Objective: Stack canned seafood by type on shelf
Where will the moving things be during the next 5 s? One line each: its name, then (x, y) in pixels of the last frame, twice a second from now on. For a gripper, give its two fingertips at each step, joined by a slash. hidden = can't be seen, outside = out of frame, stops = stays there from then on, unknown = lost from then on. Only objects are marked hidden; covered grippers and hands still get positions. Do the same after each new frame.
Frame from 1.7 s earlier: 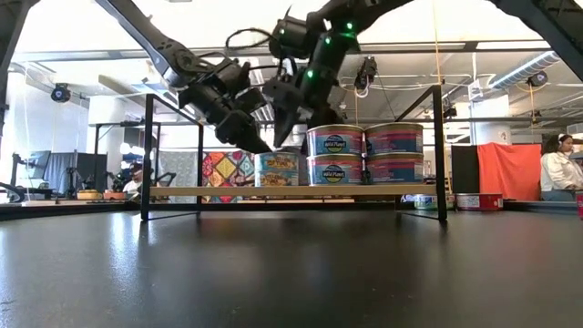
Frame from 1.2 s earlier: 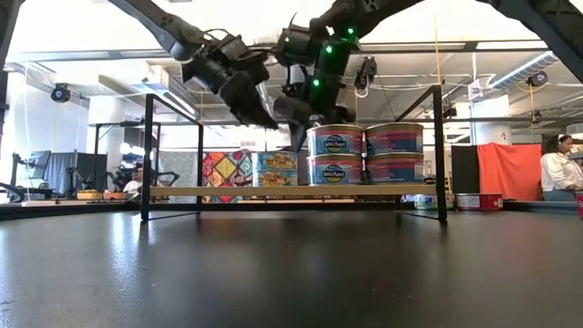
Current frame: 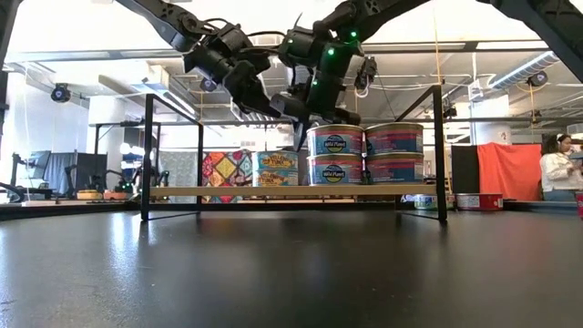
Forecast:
left gripper: (281, 116)/(272, 117) (277, 109)/(269, 111) (272, 103)/(265, 105) (266, 94)/(260, 97) (258, 70)/(253, 73) (251, 46)/(246, 50) (243, 22)/(239, 26) outside outside outside outside
right gripper: (295, 150)/(299, 150) (297, 155)/(301, 155) (299, 159)/(302, 159) (292, 161)/(298, 163) (282, 156)/(288, 158) (272, 150)/(278, 153) (262, 145)/(268, 148) (262, 152)/(268, 153) (273, 153)/(278, 154) (281, 145)/(285, 147) (293, 87)/(297, 87)

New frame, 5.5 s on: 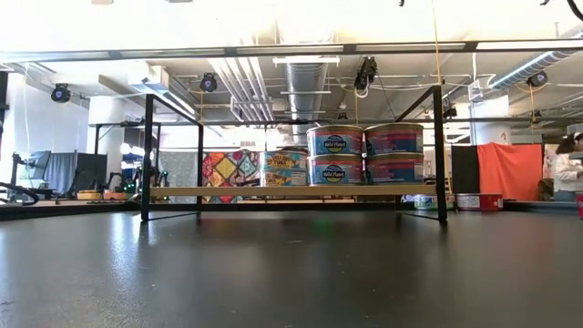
green Bumble Bee tuna can: hidden hidden hidden hidden hidden hidden hidden (576, 225) (538, 225) (499, 225) (476, 225)

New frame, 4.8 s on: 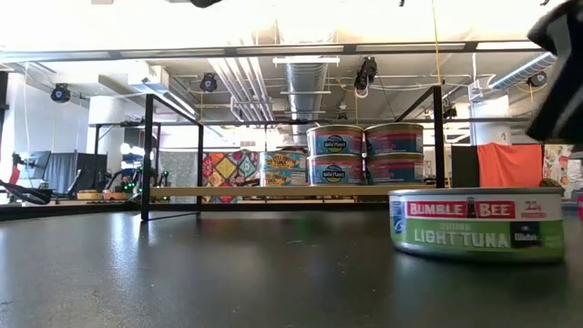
green Bumble Bee tuna can: (476, 225) (476, 225) (476, 225) (476, 225) (476, 225) (476, 225) (474, 225) (436, 224) (424, 224) (414, 225) (410, 226)
left gripper: outside outside (322, 46)/(305, 67) (327, 50)/(317, 84) (335, 57)/(338, 112) (345, 105)/(346, 145) (357, 181)/(345, 182) (296, 169)/(318, 184) (317, 233)/(332, 217) (226, 256)/(281, 227) (199, 265)/(263, 233)
right gripper: (561, 137)/(534, 137) outside outside outside outside outside (581, 251)/(572, 237) (581, 224)/(567, 203) (567, 227)/(504, 195) (576, 198)/(496, 180) (552, 197)/(498, 186)

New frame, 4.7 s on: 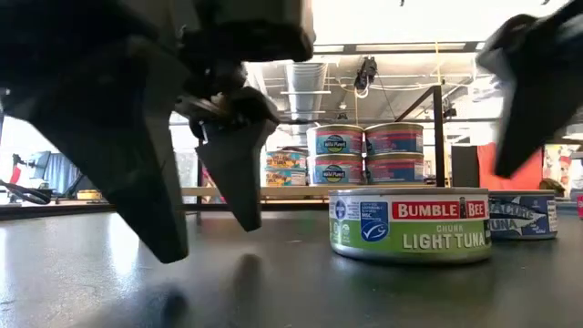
green Bumble Bee tuna can: (410, 226) (410, 226) (408, 226) (405, 226) (404, 226) (404, 226) (435, 236) (466, 247) (476, 248) (519, 249) (496, 246)
left gripper: (176, 258)/(253, 228) (214, 270)/(270, 236) (232, 276)/(275, 238) (219, 273)/(254, 230) (205, 271)/(222, 238) (194, 269)/(211, 241) (166, 274)/(188, 242) (149, 277)/(170, 243) (216, 265)/(210, 238) (309, 243)/(281, 226) (172, 257)/(173, 220)
right gripper: (581, 182)/(502, 173) (531, 207)/(496, 195) (533, 213)/(503, 200) (559, 140)/(474, 138) (498, 141)/(416, 137) (502, 181)/(397, 173) (505, 199)/(376, 191) (520, 210)/(373, 203) (560, 192)/(419, 191) (466, 115)/(360, 140) (448, 153)/(362, 162)

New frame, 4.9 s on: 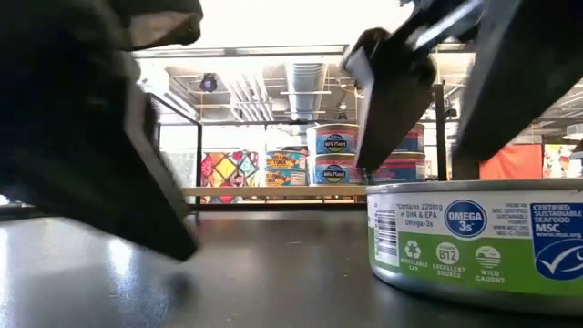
green Bumble Bee tuna can: (519, 249) (405, 234) (336, 226) (305, 227) (234, 220) (188, 203) (200, 205) (211, 208) (206, 221) (208, 222) (249, 168)
left gripper: (189, 253)/(182, 218) (101, 274)/(134, 230) (60, 288)/(114, 242) (95, 287)/(148, 245) (121, 277)/(176, 238) (117, 270)/(174, 241) (133, 271)/(178, 241) (148, 272)/(182, 241) (136, 274)/(175, 241) (123, 264)/(166, 234) (132, 192)/(172, 185)
right gripper: (465, 159)/(366, 169) (384, 126)/(345, 130) (398, 152)/(359, 148) (428, 226)/(365, 211) (295, 215)/(286, 200) (219, 176)/(237, 174) (230, 184)/(244, 178) (240, 191)/(252, 182) (212, 226)/(239, 208) (197, 242)/(233, 218) (241, 176)/(267, 166)

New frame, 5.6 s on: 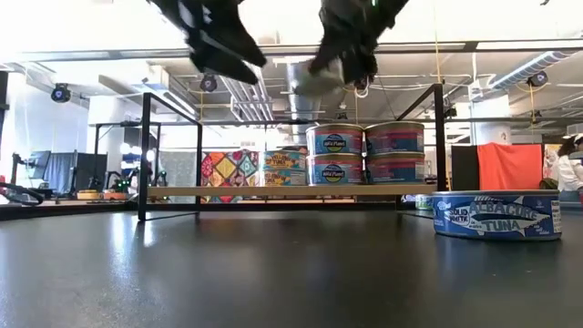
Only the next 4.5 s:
green Bumble Bee tuna can: (321, 78) (333, 119) (339, 138) (340, 145) (340, 146) (340, 146) (340, 146) (340, 145) (343, 133) (331, 108)
left gripper: (263, 63)/(256, 81) (296, 57)/(289, 75) (323, 98)/(315, 112) (332, 119)/(323, 128) (333, 124)/(323, 131) (335, 128)/(322, 136) (337, 131)/(322, 140) (336, 120)/(323, 127) (332, 89)/(322, 92) (314, 56)/(306, 58)
right gripper: (312, 71)/(339, 82) (327, 116)/(347, 121) (335, 137)/(351, 140) (337, 144)/(352, 146) (337, 145)/(352, 147) (337, 145)/(352, 147) (336, 146)/(351, 147) (335, 140)/(352, 143) (341, 126)/(361, 129) (331, 105)/(355, 109)

